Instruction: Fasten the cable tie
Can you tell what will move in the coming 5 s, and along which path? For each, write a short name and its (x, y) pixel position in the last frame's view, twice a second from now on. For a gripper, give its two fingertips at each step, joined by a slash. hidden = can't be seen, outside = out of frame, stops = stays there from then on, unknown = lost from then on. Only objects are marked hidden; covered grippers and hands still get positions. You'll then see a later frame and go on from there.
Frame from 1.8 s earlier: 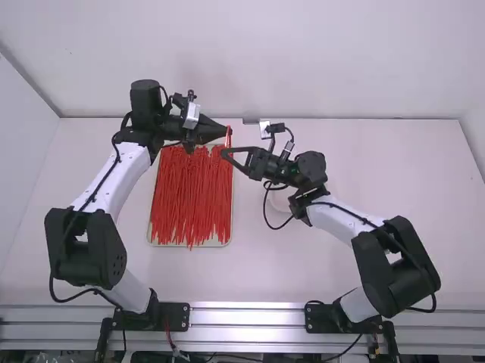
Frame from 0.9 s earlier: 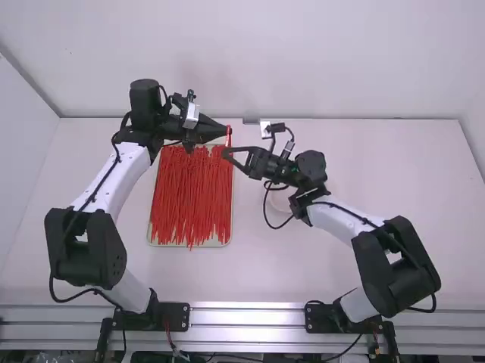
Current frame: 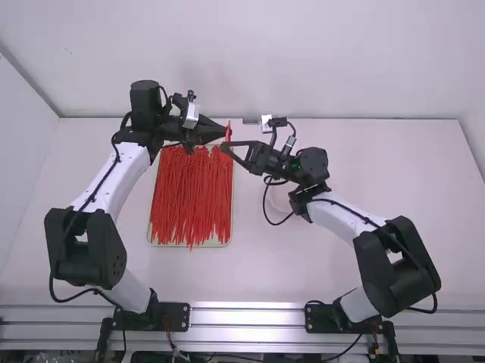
red cable tie: (228, 138) (230, 138) (232, 138) (233, 139) (235, 140) (232, 138) (231, 137) (236, 141) (238, 148) (239, 152) (240, 156)
robot's left gripper: (231, 132)/(231, 132) (231, 132)/(231, 132) (236, 133)/(236, 133) (238, 134)/(238, 134) (239, 136)/(239, 136) (237, 135)/(237, 135) (234, 135)/(234, 135) (238, 139)/(238, 139) (243, 142)/(243, 142) (242, 144)/(242, 144) (241, 159)/(241, 159)
robot's right gripper: (223, 145)/(223, 145) (226, 140)/(226, 140) (228, 139)/(228, 139) (232, 136)/(232, 136) (234, 136)/(234, 136) (235, 136)/(235, 135) (240, 128)/(240, 127) (240, 127)/(241, 127) (241, 126)/(241, 126) (241, 127)/(241, 127) (244, 130)/(244, 130)

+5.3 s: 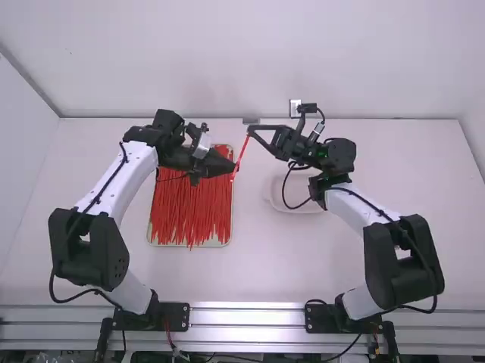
red cable tie: (241, 157) (245, 157) (247, 158) (241, 158) (225, 151) (223, 139) (233, 129) (238, 129) (243, 129) (239, 128) (241, 126)
robot's left gripper: (239, 170)/(239, 170) (238, 179)/(238, 179) (238, 183)/(238, 183) (237, 184)/(237, 184) (217, 171)/(217, 171) (214, 155)/(214, 155) (229, 156)/(229, 156) (238, 160)/(238, 160) (238, 154)/(238, 154) stops
robot's right gripper: (250, 128)/(250, 128) (260, 124)/(260, 124) (265, 121)/(265, 121) (270, 116)/(269, 115) (269, 121)/(268, 119) (248, 137)/(247, 135) (236, 142)/(237, 140) (234, 142)/(235, 140) (229, 146)/(229, 145) (234, 144)/(234, 144) (234, 144)/(234, 144)

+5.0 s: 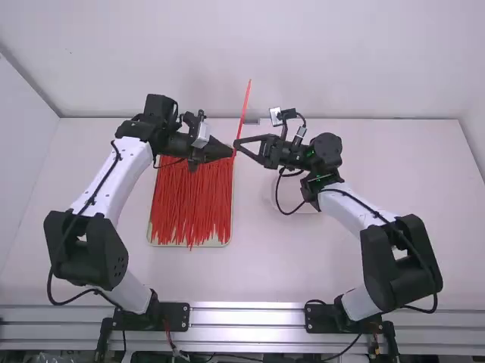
red cable tie: (241, 126) (249, 124) (267, 125) (288, 123) (305, 122) (305, 132) (305, 142) (304, 152) (303, 159) (299, 169) (291, 185)
robot's left gripper: (236, 153)/(236, 153) (234, 131)/(233, 150) (225, 122)/(234, 142) (206, 144)/(226, 152) (200, 146)/(221, 154) (189, 149)/(214, 155) (181, 166)/(208, 168) (173, 175)/(202, 177) stops
robot's right gripper: (234, 144)/(234, 144) (245, 142)/(245, 142) (260, 142)/(260, 142) (279, 142)/(279, 142) (301, 134)/(301, 134) (305, 150)/(305, 150) (298, 163)/(298, 163) (299, 166)/(299, 166) (301, 170)/(301, 170) (297, 176)/(301, 176) (286, 178)/(315, 179)

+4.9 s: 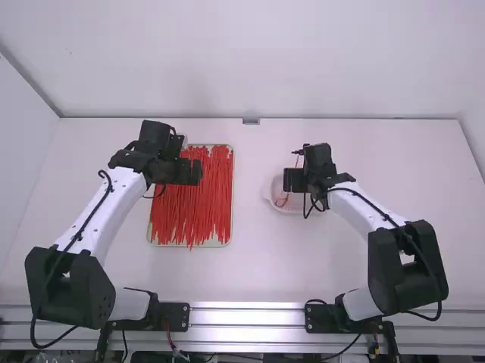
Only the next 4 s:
robot's left gripper: (172, 173)/(202, 174) (178, 173)/(207, 176) (186, 174)/(213, 178) (186, 174)/(213, 178) (186, 174)/(213, 178) (178, 176)/(204, 178) (161, 173)/(182, 175) (155, 180)/(165, 180) (162, 209)/(162, 209)
robot's right gripper: (285, 177)/(314, 178) (282, 175)/(312, 174) (277, 177)/(309, 174) (279, 178)/(311, 175) (279, 180)/(311, 177) (285, 175)/(315, 172) (319, 171)/(341, 170) (338, 200)/(348, 200) (339, 220)/(339, 220)

